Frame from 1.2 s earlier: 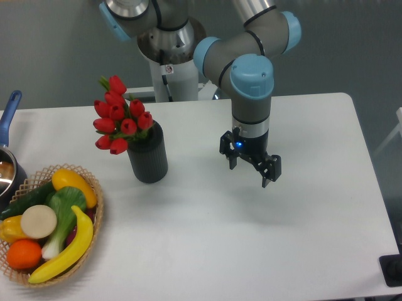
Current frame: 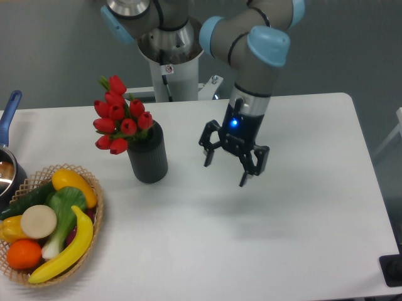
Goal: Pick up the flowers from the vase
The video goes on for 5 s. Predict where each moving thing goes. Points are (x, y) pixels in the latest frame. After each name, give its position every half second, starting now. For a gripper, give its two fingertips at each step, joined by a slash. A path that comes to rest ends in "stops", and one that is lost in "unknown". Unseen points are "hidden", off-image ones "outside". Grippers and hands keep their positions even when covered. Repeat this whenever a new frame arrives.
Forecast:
red tulip bouquet: (123, 119) (123, 119) (123, 119) (123, 119) (123, 119) (123, 121) (122, 125) (119, 126) (121, 119) (127, 108) (135, 95)
dark cylindrical vase: (148, 152) (148, 152) (148, 152) (148, 152) (148, 152) (145, 152) (141, 152) (140, 152) (138, 152) (135, 152) (132, 152)
gripper: (242, 183)/(210, 165) (209, 177)/(176, 155) (227, 133)/(191, 119) (200, 126)/(168, 111) (172, 131)/(143, 112) (155, 136)/(128, 114) (135, 135)/(134, 134) (130, 131)/(130, 131) (131, 127)/(131, 127) (135, 115)/(135, 115) (141, 105)/(141, 105)

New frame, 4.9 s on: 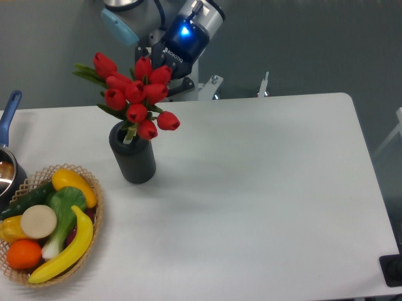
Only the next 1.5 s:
red tulip bouquet: (133, 98) (140, 86) (143, 75) (197, 88)
gripper: (139, 107)/(139, 107) (148, 94)/(148, 94) (144, 86)/(144, 86) (198, 95)/(198, 95)

